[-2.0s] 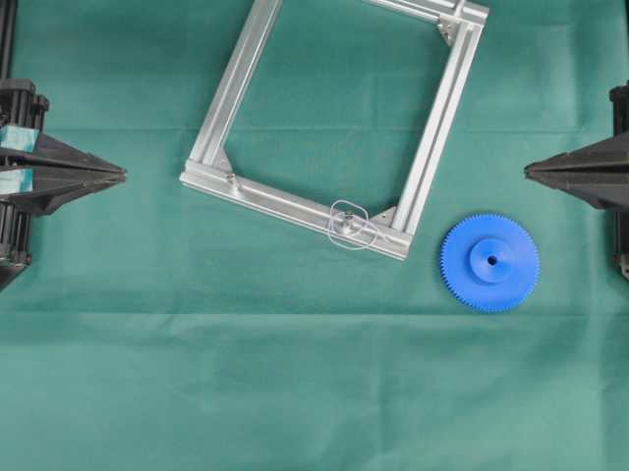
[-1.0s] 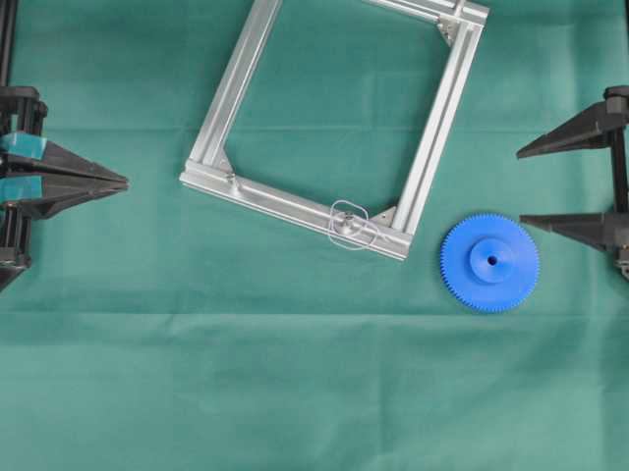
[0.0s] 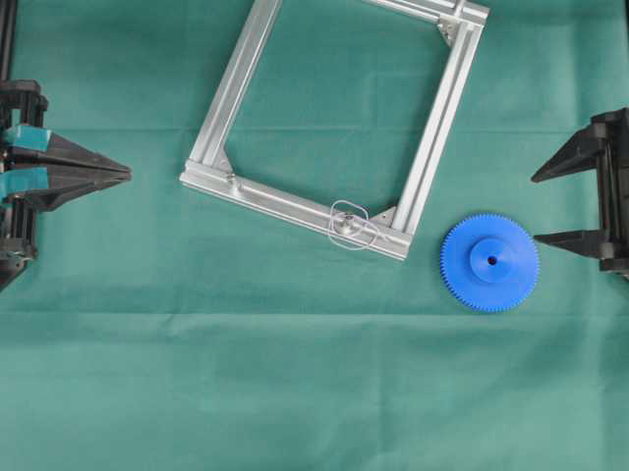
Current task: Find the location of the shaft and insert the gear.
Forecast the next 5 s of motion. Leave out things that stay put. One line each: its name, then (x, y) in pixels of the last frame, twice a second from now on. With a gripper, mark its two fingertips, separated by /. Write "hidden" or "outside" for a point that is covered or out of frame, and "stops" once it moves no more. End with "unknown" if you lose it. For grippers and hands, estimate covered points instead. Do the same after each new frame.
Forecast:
robot's right gripper: (520, 242)/(528, 173) (520, 261)/(524, 193) (508, 280)/(510, 215) (493, 292)/(494, 228) (486, 292)/(486, 230) (479, 292)/(480, 230) (475, 285)/(477, 224) (479, 286)/(480, 226) (478, 280)/(481, 233) (479, 279)/(482, 233) (479, 272)/(483, 222)

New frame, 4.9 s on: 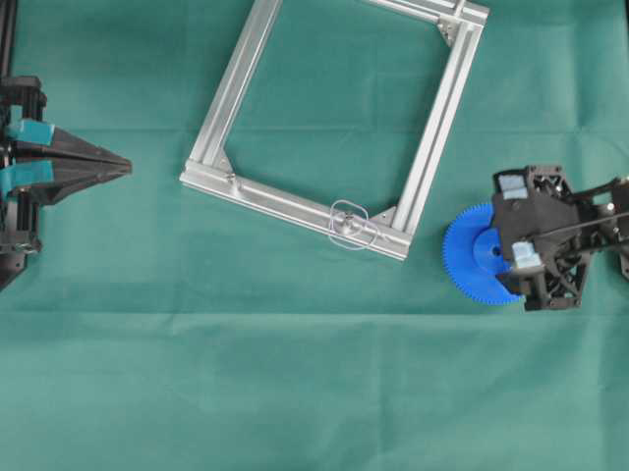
blue plastic gear: (493, 253) (483, 245) (428, 242) (381, 231) (356, 221) (354, 223) (349, 223) (340, 223) (336, 211) (335, 201) (341, 210)
robot's right gripper: (481, 274)/(485, 225) (470, 268)/(474, 214) (419, 269)/(424, 215) (355, 242)/(366, 189) (338, 231)/(350, 180) (338, 233)/(350, 183) (334, 234)/(345, 184) (322, 238)/(333, 187) (320, 213)/(332, 163) (331, 204)/(343, 154) (334, 209)/(346, 159)

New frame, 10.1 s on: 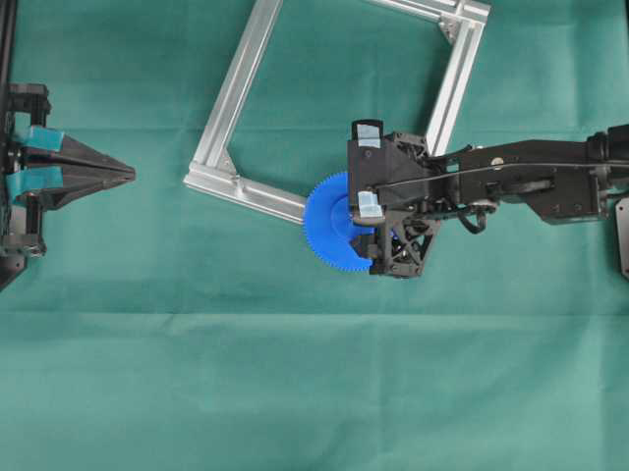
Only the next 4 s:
robot's right gripper: (339, 234)/(351, 187) (335, 237)/(348, 186) (330, 238)/(345, 178) (336, 228)/(352, 164) (370, 231)/(385, 167) (433, 232)/(445, 166) (470, 233)/(480, 166) (489, 234)/(496, 167) (505, 240)/(510, 176)

